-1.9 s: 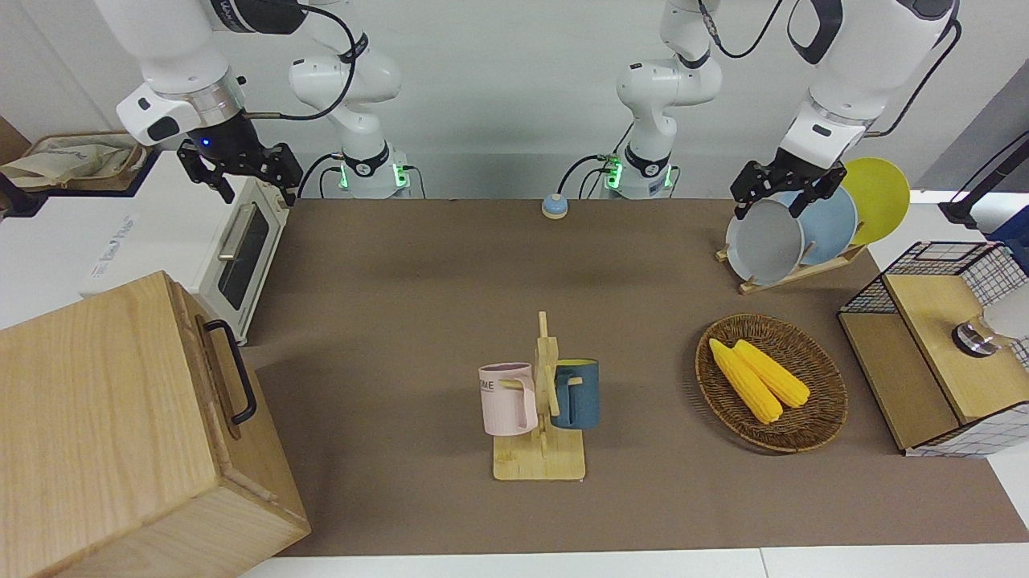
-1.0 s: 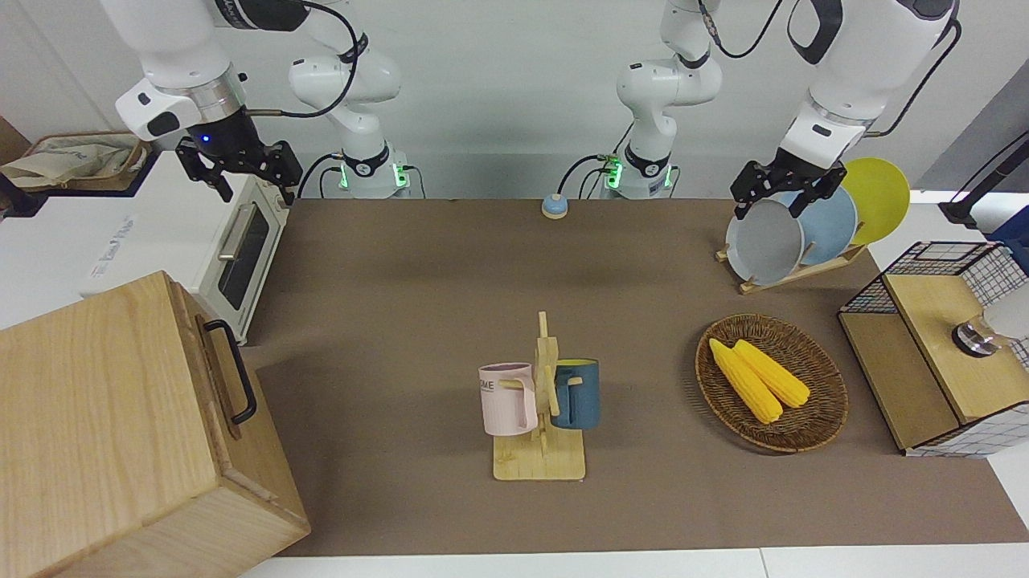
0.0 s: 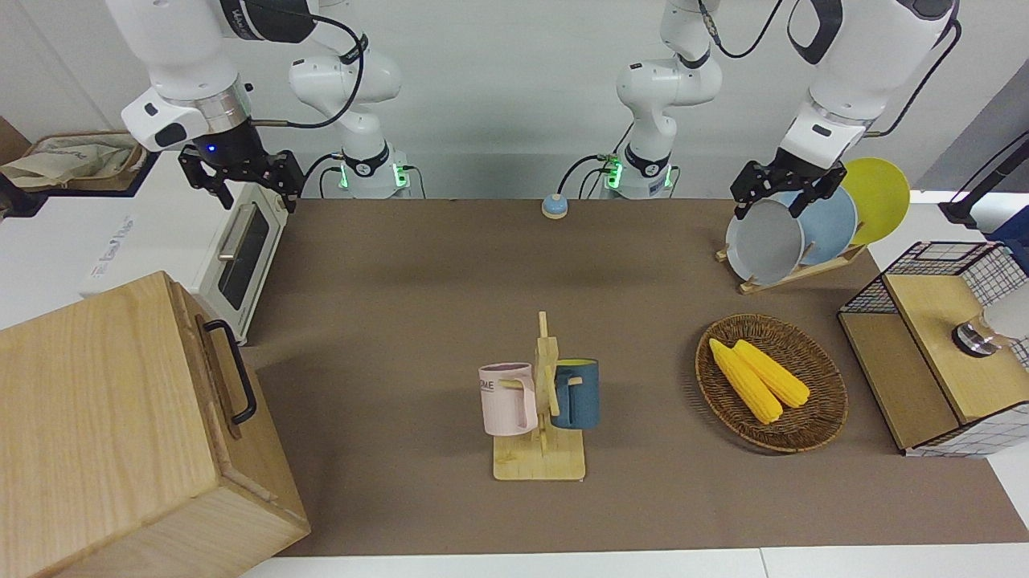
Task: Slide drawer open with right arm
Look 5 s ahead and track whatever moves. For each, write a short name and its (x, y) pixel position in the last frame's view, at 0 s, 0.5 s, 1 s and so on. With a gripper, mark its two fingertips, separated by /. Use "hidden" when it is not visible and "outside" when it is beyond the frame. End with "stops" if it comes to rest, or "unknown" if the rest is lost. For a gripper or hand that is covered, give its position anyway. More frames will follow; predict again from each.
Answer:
left gripper: (228, 207)/(291, 210) (213, 216)/(284, 225) (200, 228)/(270, 245) (207, 242)/(270, 265) (212, 291)/(267, 316) (215, 313)/(262, 342) (221, 334)/(261, 362) (214, 345)/(247, 374) (215, 354)/(241, 375) (220, 361)/(237, 373) (228, 364)/(235, 371)

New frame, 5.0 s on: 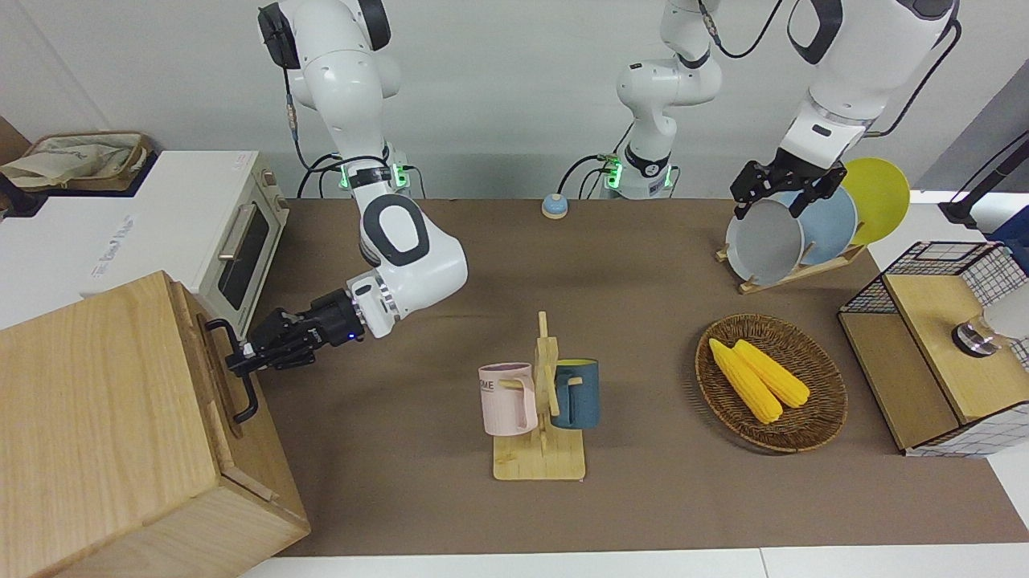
wooden drawer with black handle: (133, 430) (152, 421) (186, 406) (232, 385) (253, 375) (283, 362) (293, 357) (299, 354) stops
small green packet: hidden hidden (204, 379) (251, 356) (272, 346) (303, 333) (314, 328) (320, 325) stops
left gripper: (228, 364)/(235, 371) (247, 354)/(253, 360) (285, 337)/(289, 344) (331, 316)/(338, 323) (353, 305)/(359, 311) (382, 292)/(389, 298) (393, 286)/(398, 294) (399, 284)/(404, 291) (402, 270)/(412, 294) (406, 260)/(424, 293) (413, 251)/(437, 288)

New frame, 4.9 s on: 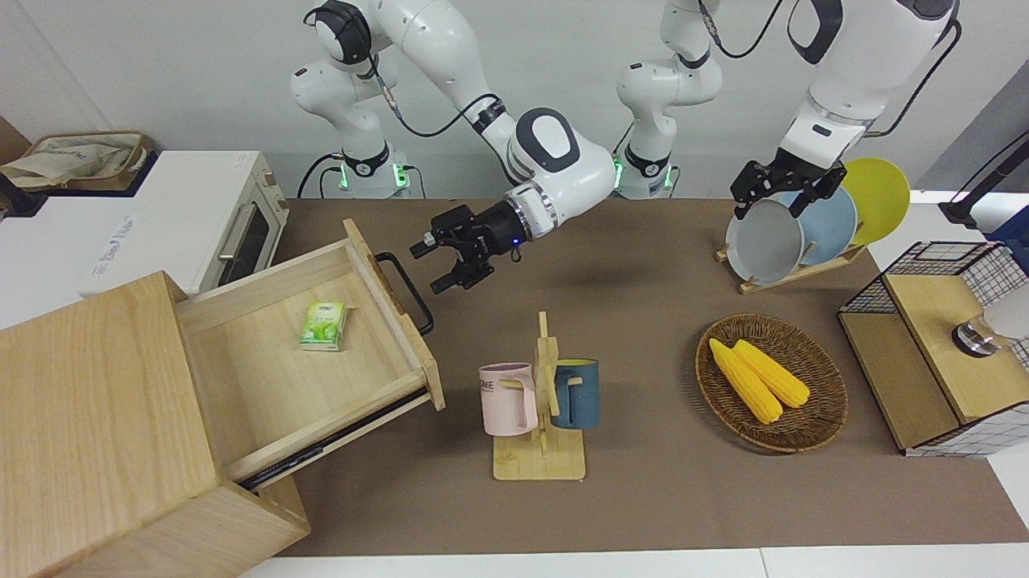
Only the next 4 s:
left gripper: (412, 254)/(434, 291) (420, 234)/(456, 268) (404, 218)/(453, 246) (348, 203)/(407, 225) (283, 191)/(347, 207) (247, 204)/(312, 214) (217, 219)/(283, 223) (223, 239)/(286, 243) (206, 239)/(267, 246)

